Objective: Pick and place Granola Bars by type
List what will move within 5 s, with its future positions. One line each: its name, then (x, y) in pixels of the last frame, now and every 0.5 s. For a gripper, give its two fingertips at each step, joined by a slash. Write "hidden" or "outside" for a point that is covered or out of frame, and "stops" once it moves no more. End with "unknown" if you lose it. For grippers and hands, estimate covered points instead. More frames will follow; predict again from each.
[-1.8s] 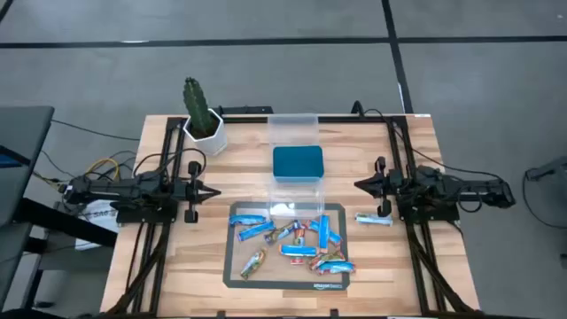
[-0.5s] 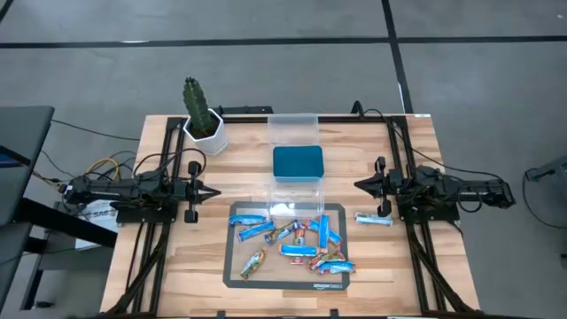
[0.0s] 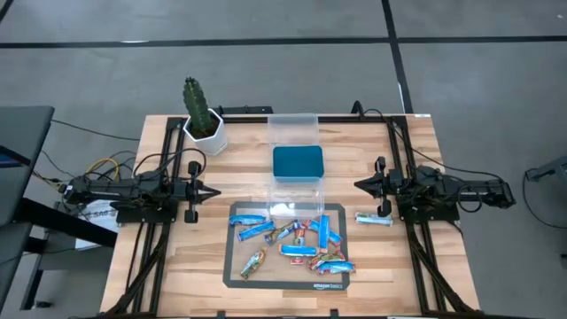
robot's left gripper: (221, 192)/(221, 192) (221, 192)/(221, 192) (220, 192)/(220, 192) (221, 191)/(221, 191) (221, 176)/(221, 178) (233, 181)/(234, 187) (236, 205)/(236, 212) (237, 215)/(237, 222) (242, 216)/(241, 223) stops

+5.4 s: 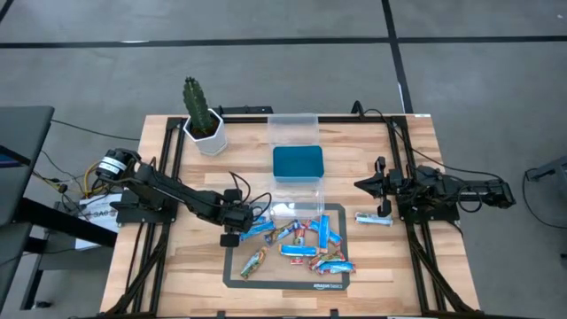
blue granola bar: (248, 220) (250, 217) (252, 201) (253, 181) (273, 174) (289, 185) (296, 200) (295, 198) (289, 204) stops
robot's left gripper: (243, 219)/(242, 222) (244, 218)/(244, 220) (246, 203)/(247, 205) (248, 183)/(249, 185) (263, 172)/(264, 174) (289, 190)/(289, 193) (289, 196)/(289, 198) (288, 195)/(287, 198) (286, 194)/(284, 202) (270, 220)/(269, 228) (254, 224)/(254, 232)

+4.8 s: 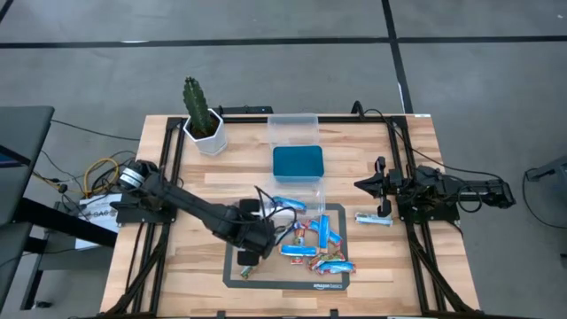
blue granola bar: hidden (256, 230) (256, 230) (256, 230) (256, 230) (260, 226) (270, 206) (277, 198) (284, 196) (291, 194) (292, 191)
robot's left gripper: (259, 228)/(259, 237) (251, 223)/(252, 231) (251, 228)/(253, 235) (251, 228)/(252, 234) (252, 230)/(252, 233) (255, 229)/(255, 231) (264, 210)/(265, 212) (270, 199)/(270, 201) (284, 192)/(284, 194) (289, 196)/(289, 198) (288, 193)/(288, 199)

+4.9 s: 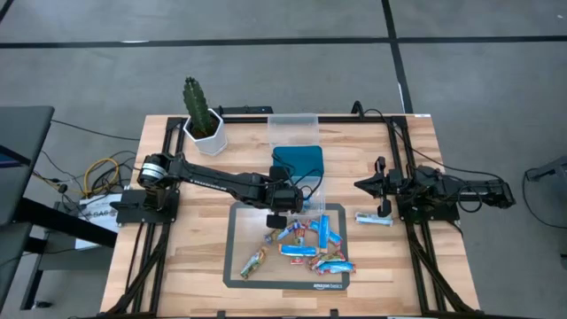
brown and blue granola bar: (282, 232) (282, 232) (282, 232) hidden hidden hidden hidden hidden hidden hidden (283, 214)
robot's left gripper: (289, 194)/(288, 199) (279, 196)/(280, 204) (258, 209)/(260, 217) (259, 212)/(262, 220) (277, 231)/(279, 239) (282, 227)/(285, 234) (281, 226)/(285, 237) (281, 231)/(283, 239) (282, 234)/(282, 236) (282, 231)/(283, 233) (282, 216)/(283, 219)

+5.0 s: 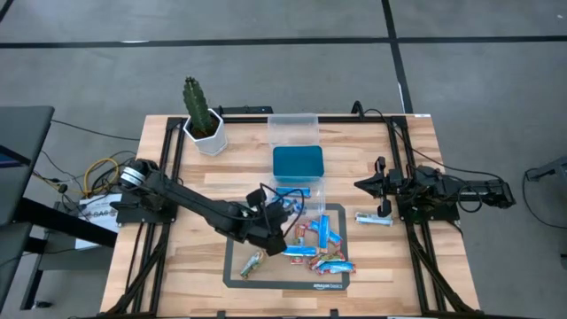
brown and blue granola bar: (283, 214) (289, 195) (291, 188) (290, 193) stops
robot's left gripper: (282, 216)/(283, 219) (287, 195)/(288, 198) (286, 186)/(285, 189) (285, 181)/(284, 189) (279, 192)/(279, 202) (260, 212)/(260, 223) (242, 245)/(244, 255) (242, 258)/(245, 268) (253, 251)/(257, 260) (254, 256)/(259, 265) (254, 257)/(259, 269)

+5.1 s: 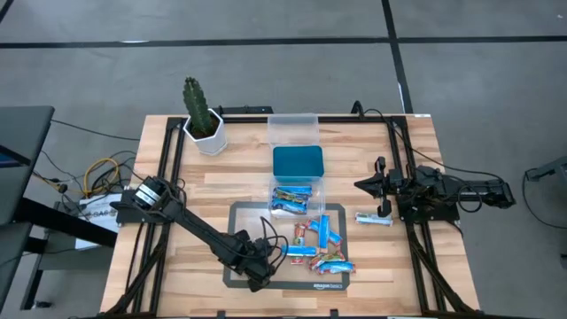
brown and blue granola bar: hidden hidden hidden hidden hidden hidden hidden hidden hidden (270, 245) (286, 212)
robot's left gripper: (255, 257)/(259, 269) (257, 260)/(258, 262) (261, 256)/(262, 258) (264, 251)/(265, 254) (260, 258)/(262, 268) (252, 259)/(255, 273) (254, 258)/(256, 268) (256, 260)/(257, 264) (268, 262)/(269, 266) (281, 237)/(283, 241) (285, 216)/(286, 220)

